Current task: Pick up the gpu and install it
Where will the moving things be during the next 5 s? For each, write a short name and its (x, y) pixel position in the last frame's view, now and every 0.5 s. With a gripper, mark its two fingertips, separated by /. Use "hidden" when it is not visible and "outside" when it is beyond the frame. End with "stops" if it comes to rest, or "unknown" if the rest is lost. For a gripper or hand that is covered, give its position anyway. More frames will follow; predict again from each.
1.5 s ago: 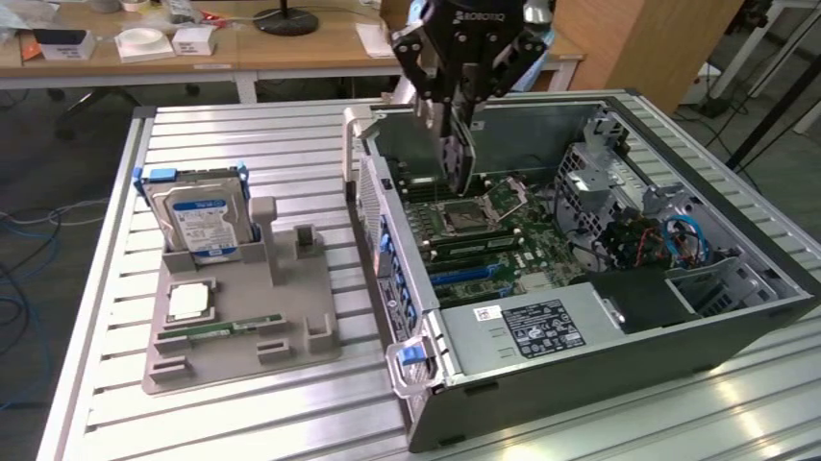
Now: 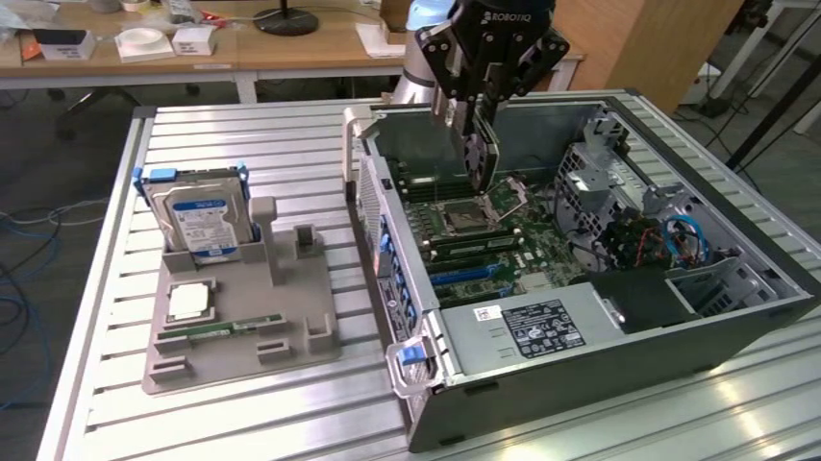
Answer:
graphics card: (471, 136) (475, 135) (480, 135) (484, 135) (489, 134) (494, 134) (498, 133) (503, 133) (507, 132) (511, 132) (514, 131)
gripper: (477, 128)/(461, 129) (477, 128)/(461, 129) (480, 128)/(465, 128) (486, 127)/(471, 128) (493, 127)/(478, 127) (498, 127)/(483, 127) (502, 126)/(487, 127) (507, 126)/(492, 127) (512, 126)/(497, 126) (518, 125)/(503, 126) (522, 125)/(507, 126)

